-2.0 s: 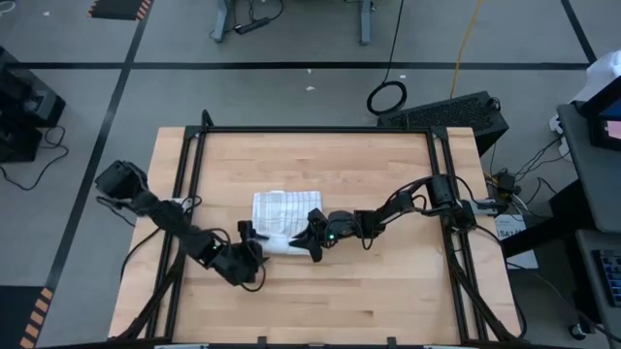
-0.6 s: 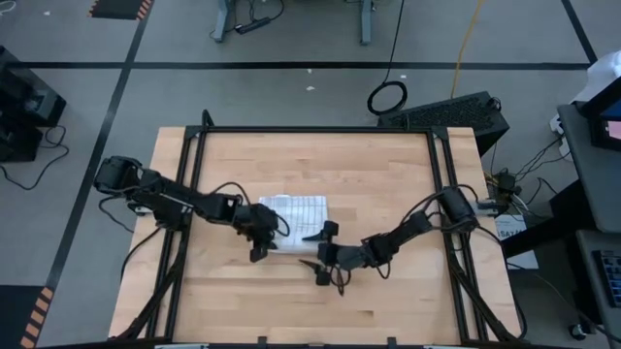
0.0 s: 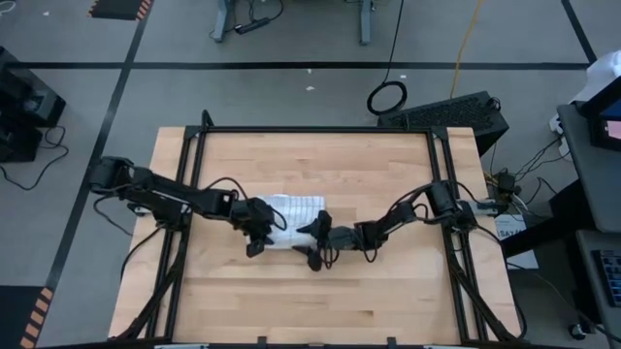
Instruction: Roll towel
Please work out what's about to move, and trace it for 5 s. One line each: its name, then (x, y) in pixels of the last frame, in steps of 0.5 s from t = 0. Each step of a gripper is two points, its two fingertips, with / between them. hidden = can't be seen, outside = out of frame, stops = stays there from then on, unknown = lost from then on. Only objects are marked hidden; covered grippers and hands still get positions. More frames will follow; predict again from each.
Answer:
robot's left gripper: (273, 236)/(273, 244) (271, 220)/(270, 236) (266, 229)/(266, 245) (268, 242)/(268, 245) (269, 245)/(270, 248) (269, 244)/(269, 247) (269, 244)/(269, 247) (269, 244)/(270, 247) (261, 233)/(263, 247) (263, 225)/(264, 247) (262, 231)/(265, 251)
robot's right gripper: (295, 249)/(300, 233) (296, 245)/(298, 238) (296, 247)/(298, 241) (296, 250)/(297, 244) (306, 257)/(305, 240) (303, 264)/(303, 249) (299, 258)/(298, 240) (299, 249)/(298, 232) (301, 243)/(301, 233) (301, 237)/(302, 231) (301, 238)/(302, 232)

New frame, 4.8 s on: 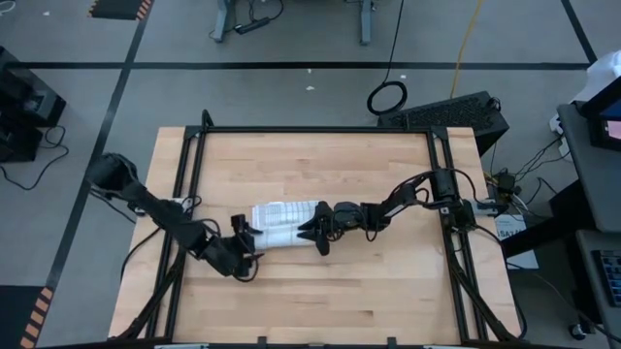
robot's left gripper: (263, 234)/(264, 255) (264, 234)/(265, 246) (264, 244)/(264, 252) (266, 242)/(265, 249) (267, 233)/(266, 244) (270, 226)/(267, 245) (269, 230)/(269, 247) (270, 235)/(270, 242) (272, 240)/(272, 246) (272, 238)/(271, 244) (267, 221)/(267, 233)
robot's right gripper: (301, 237)/(302, 232) (299, 240)/(299, 232) (311, 262)/(309, 243) (303, 255)/(306, 236) (303, 249)/(306, 236) (303, 245)/(305, 239) (302, 244)/(304, 238) (303, 247)/(305, 232) (309, 267)/(307, 243) (305, 257)/(307, 236) (302, 245)/(307, 227)

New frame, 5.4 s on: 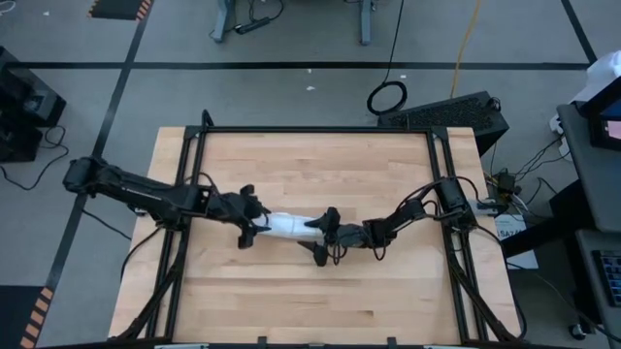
robot's left gripper: (271, 213)/(271, 228) (280, 217)/(279, 229) (281, 217)/(280, 226) (281, 216)/(280, 226) (281, 217)/(280, 226) (283, 213)/(281, 223) (275, 220)/(275, 220) (275, 221)/(275, 222) (276, 215)/(276, 216) (269, 212)/(268, 212) (264, 214)/(264, 215)
robot's right gripper: (300, 242)/(307, 225) (300, 243)/(306, 227) (299, 244)/(304, 226) (303, 226)/(307, 216) (300, 223)/(301, 223) (301, 224)/(301, 224) (301, 225)/(301, 225) (301, 225)/(301, 225) (304, 219)/(304, 219) (338, 231)/(338, 231) (359, 232)/(359, 232)

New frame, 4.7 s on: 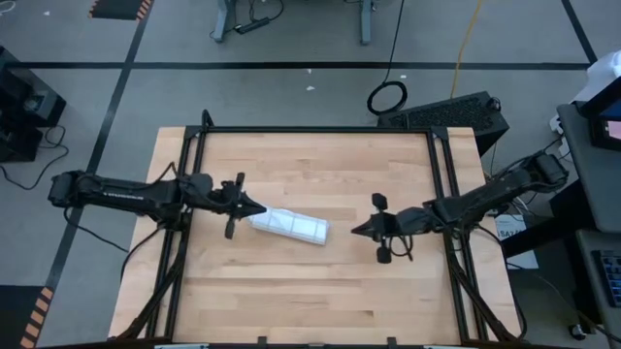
robot's left gripper: (267, 210)/(267, 211) (262, 220)/(262, 221) (258, 223)/(258, 224) (253, 222)/(253, 222) (247, 213)/(247, 213) (245, 211)/(245, 211) (245, 208)/(245, 208) (245, 208)/(245, 208) (245, 208)/(245, 208) (242, 202)/(242, 202) (244, 201)/(244, 201)
robot's right gripper: (350, 232)/(350, 232) (364, 239)/(364, 239) (370, 236)/(370, 236) (375, 235)/(375, 235) (386, 225)/(386, 225) (386, 214)/(386, 214) stops

